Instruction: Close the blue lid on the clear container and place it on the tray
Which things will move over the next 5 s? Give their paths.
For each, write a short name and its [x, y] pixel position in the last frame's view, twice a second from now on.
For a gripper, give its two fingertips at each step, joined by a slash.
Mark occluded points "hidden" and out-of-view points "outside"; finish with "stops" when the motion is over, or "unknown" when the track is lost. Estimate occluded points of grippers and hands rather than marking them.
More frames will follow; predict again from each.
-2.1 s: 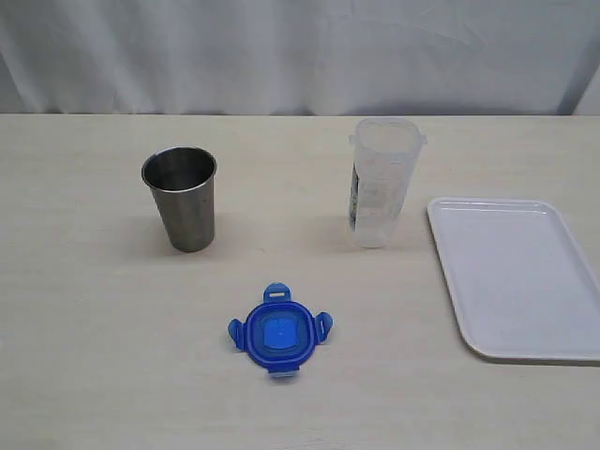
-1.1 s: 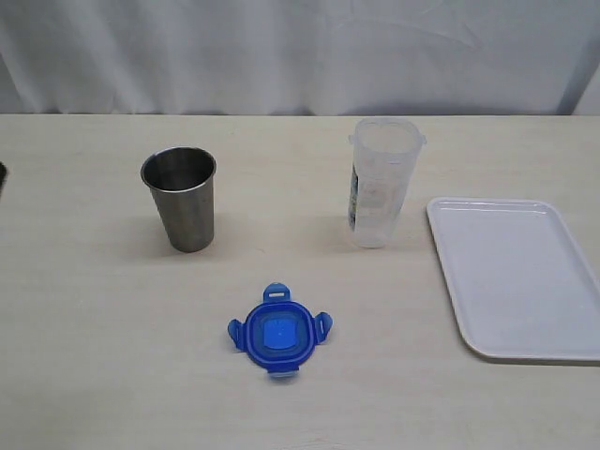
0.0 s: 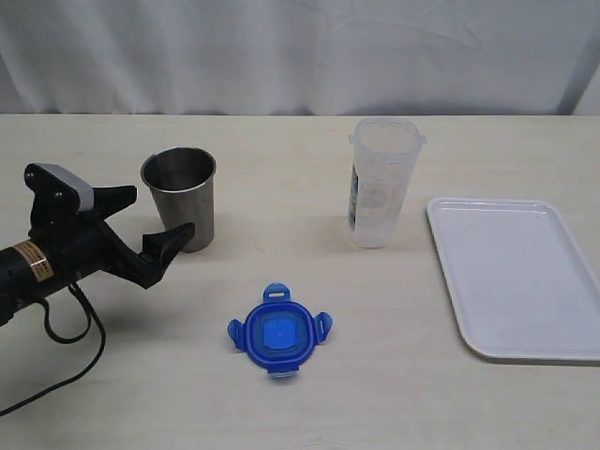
steel cup: [183, 197] [183, 197] [183, 197] [183, 197] [183, 197] [184, 197] [186, 172] [258, 113] [293, 104] [310, 101] [320, 100]
robot's left gripper: [136, 193]/[192, 229] [160, 192]/[210, 223] [168, 176]/[216, 208] [172, 176]/[220, 207] [174, 175]/[221, 206] [186, 180]/[223, 206] [191, 163]/[227, 194] [264, 87]/[300, 120] [325, 77]/[363, 119] [315, 83]/[351, 128] [314, 89]/[346, 139]

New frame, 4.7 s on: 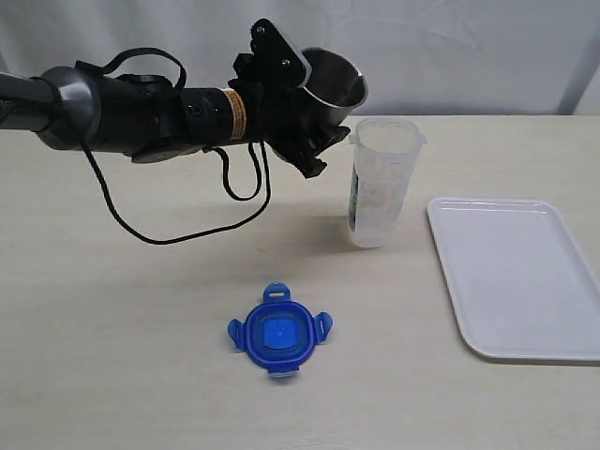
steel cup: [317, 99] [322, 100] [328, 100] [327, 100] [323, 101] [321, 101] [316, 96] [307, 87] [212, 81] [182, 114] [182, 134]
robot's left gripper: [312, 84]/[347, 131] [315, 84]/[346, 136] [325, 77]/[352, 133] [316, 78]/[341, 136] [315, 79]/[338, 137] [313, 79]/[334, 138] [312, 80]/[333, 139] [314, 79]/[351, 125] [201, 67]/[244, 82] [177, 104]/[215, 119] [180, 122]/[217, 136]

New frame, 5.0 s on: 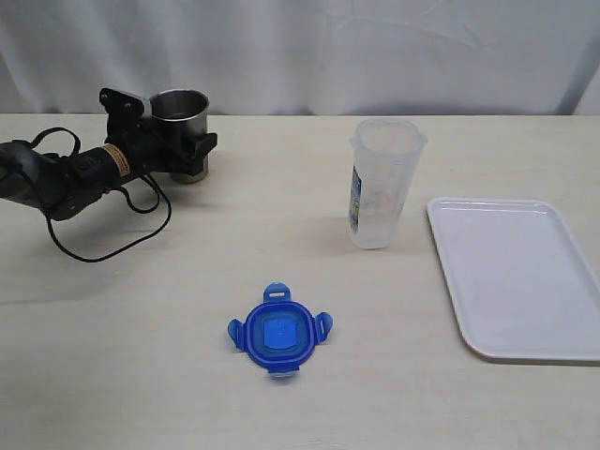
robot's left gripper: [180, 122]/[217, 136] [182, 119]/[225, 137] [184, 119]/[228, 138] [184, 119]/[228, 138] [174, 135]/[214, 156] [159, 141]/[186, 168] [111, 158]/[129, 171] outside outside/[18, 18] outside outside/[27, 175]

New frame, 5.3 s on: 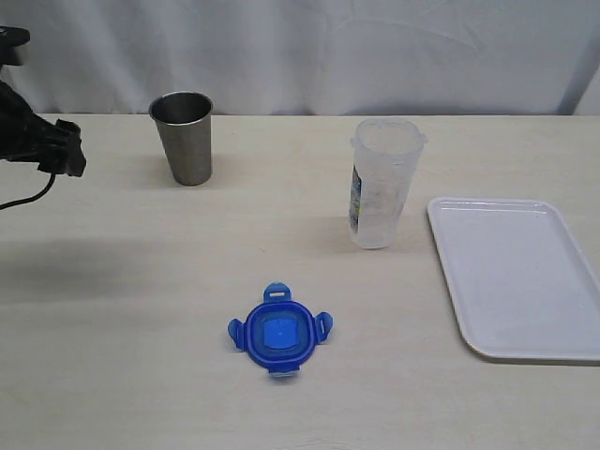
blue lid: [279, 332] [279, 332] [279, 332] [279, 332] [279, 332] [280, 332] [282, 332] [278, 331] [275, 327] [273, 296] [260, 197]
robot's left gripper: outside/[82, 166] [49, 184]/[99, 181] [101, 213]/[130, 209] [189, 252]/[218, 252] [210, 298]/[253, 303] [222, 327]/[266, 329] [222, 327]/[265, 331] [227, 337]/[257, 340] [241, 328]/[252, 330] [250, 277]/[255, 279] [237, 164]/[242, 169]

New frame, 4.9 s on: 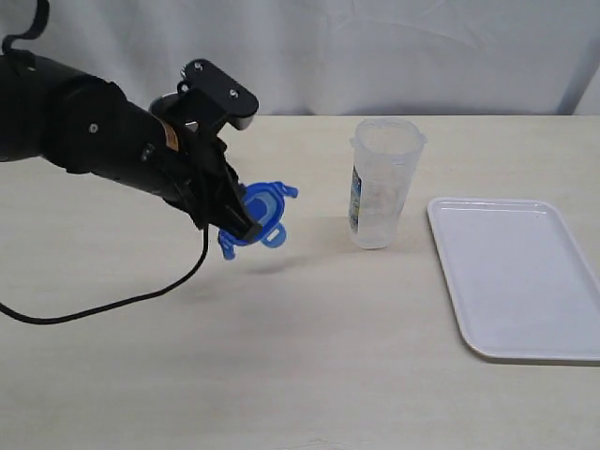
blue lid: [253, 213] [286, 133] [319, 53] [343, 48] [366, 63] [385, 78] [387, 88] [388, 92] [391, 97] [391, 98] hidden
robot's left gripper: [236, 190]/[240, 195] [262, 42]/[268, 48] outside/[312, 7] [332, 2]/[334, 10] [369, 30]/[370, 38] [376, 42]/[377, 50] [382, 57]/[383, 65] [384, 52]/[384, 60] [389, 55]/[389, 63] [388, 53]/[388, 61] [395, 55]/[395, 63]

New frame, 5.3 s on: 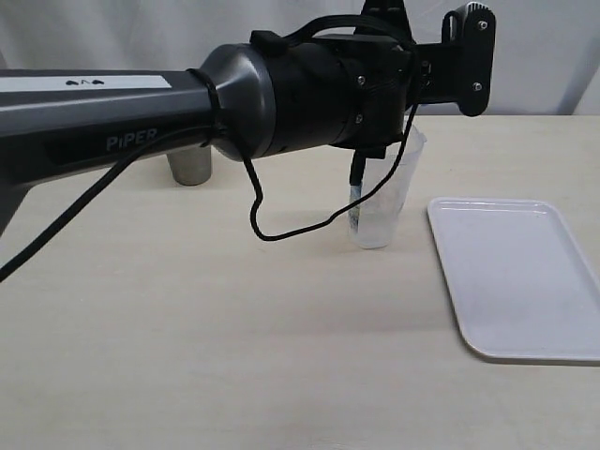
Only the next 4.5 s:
robot's left gripper: [389, 55]/[389, 63] [388, 77]/[387, 85] [389, 81]/[389, 89] [394, 94]/[394, 101] [389, 104]/[389, 112] [393, 100]/[392, 108] [395, 68]/[395, 75] [382, 64]/[382, 72] [407, 64]/[407, 72] [406, 57]/[406, 65]

